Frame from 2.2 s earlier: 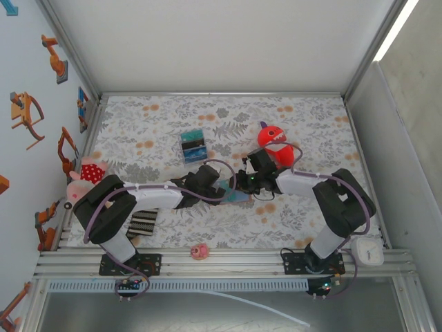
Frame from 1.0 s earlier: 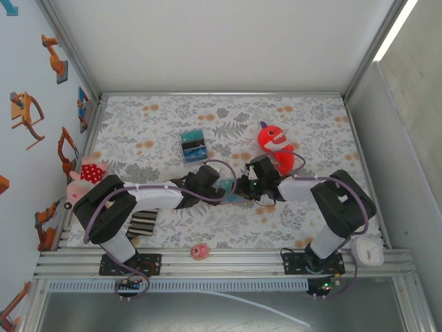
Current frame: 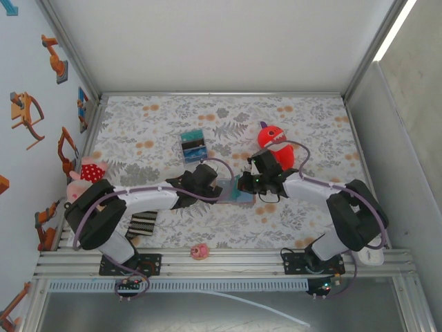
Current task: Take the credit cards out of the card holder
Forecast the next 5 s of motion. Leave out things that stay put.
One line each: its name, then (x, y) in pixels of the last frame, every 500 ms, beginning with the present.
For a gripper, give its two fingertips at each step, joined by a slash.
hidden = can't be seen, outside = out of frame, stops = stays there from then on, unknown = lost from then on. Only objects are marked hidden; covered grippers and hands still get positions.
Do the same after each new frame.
teal credit card: (235, 187) (235, 179) (223, 174) (220, 177) (220, 181) (217, 177) (208, 161) (205, 152) (207, 151) (212, 160) (215, 171)
robot's left gripper: (195, 176)/(216, 187) (187, 161)/(211, 168) (184, 152)/(207, 159) (199, 153)/(214, 169) (214, 172)/(217, 178) (214, 174)/(214, 174) (200, 157)/(200, 157) (200, 150)/(200, 150) (196, 148)/(201, 150) (184, 138)/(199, 151) (207, 155)/(213, 167)
robot's right gripper: (239, 186)/(239, 186) (239, 178)/(239, 178) (227, 172)/(227, 172) (223, 176)/(223, 176) (223, 181)/(223, 181) (223, 177)/(227, 173) (222, 167)/(228, 164) (211, 158)/(215, 155) (210, 153)/(210, 153) (217, 162)/(217, 162) (220, 173)/(220, 173)

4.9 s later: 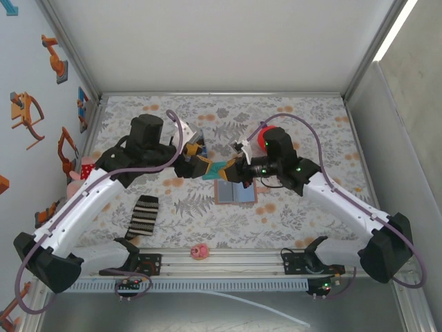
teal credit card: (215, 170) (214, 172) (211, 167) (196, 143) (190, 130) (192, 132) (192, 134) stops
robot's left gripper: (202, 150)/(211, 163) (210, 163)/(213, 169) (210, 164)/(210, 164) (192, 138)/(192, 138) (186, 128)/(186, 128) (190, 130)/(190, 130) (191, 131)/(191, 132) (191, 131)/(191, 133) (189, 123)/(193, 132) (171, 118)/(189, 134) (153, 140)/(177, 145)
robot's right gripper: (219, 172)/(219, 172) (219, 174)/(219, 174) (218, 176)/(221, 170) (225, 165)/(232, 157) (235, 157)/(251, 149) (242, 154)/(262, 147) (243, 152)/(263, 145) (243, 152)/(263, 145) (243, 154)/(261, 149) (236, 171)/(251, 168) (221, 188)/(233, 185)

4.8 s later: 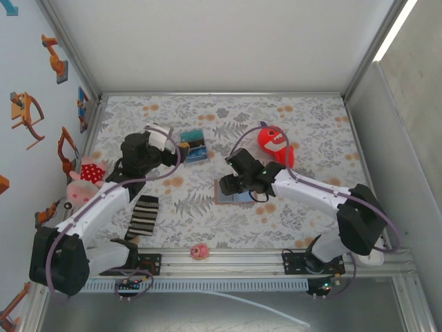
robot's left gripper: (162, 132)/(184, 143) (142, 145)/(166, 144) (134, 153)/(157, 145) (134, 153)/(157, 145) (137, 153)/(160, 146) (140, 151)/(164, 146) (142, 150)/(167, 146) (145, 149)/(170, 147) (145, 149)/(171, 147) (158, 155)/(184, 157) (178, 172)/(202, 178)
robot's right gripper: (224, 185)/(238, 181) (217, 194)/(229, 189) (218, 196)/(231, 192) (220, 196)/(230, 192) (221, 195)/(225, 194) (219, 196)/(224, 194) (228, 196)/(234, 194) (239, 195)/(246, 193) (243, 191)/(250, 189) (245, 182)/(251, 181) (234, 189)/(237, 189)

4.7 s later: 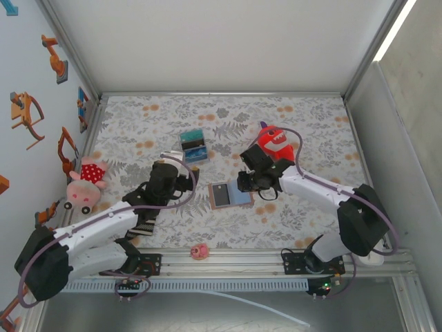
robot's left gripper: (168, 161)/(193, 166) (181, 175)/(204, 181) (189, 181)/(211, 186) (189, 184)/(211, 190) (189, 184)/(211, 190) (188, 183)/(210, 190) (188, 182)/(209, 189) stops
robot's right gripper: (241, 184)/(245, 184) (230, 190)/(233, 190) (228, 191)/(231, 192) (225, 191)/(230, 191) (226, 194)/(231, 195) (226, 194)/(228, 195) (226, 194)/(228, 194) (225, 192)/(227, 193) (223, 192)/(224, 193) (221, 190)/(222, 191) (224, 188)/(225, 189)

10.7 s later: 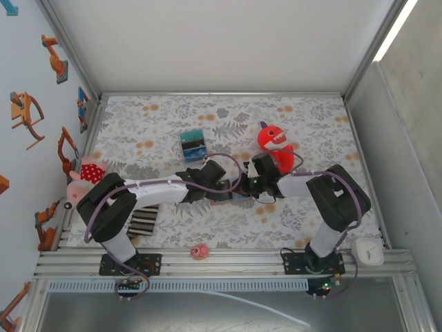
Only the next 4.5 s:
black credit card: (224, 190) (229, 190) (233, 190) (232, 190) (230, 188) (227, 190) (226, 190) (225, 190) (227, 189) (230, 187)
robot's right gripper: (231, 190)/(231, 190) (236, 189)/(236, 189) (240, 190)/(240, 190) (238, 189)/(238, 189) (235, 186)/(236, 187) (230, 187)/(232, 188) (233, 191)/(238, 192) (230, 194)/(235, 195) (226, 191)/(228, 192) (232, 189)/(232, 189)

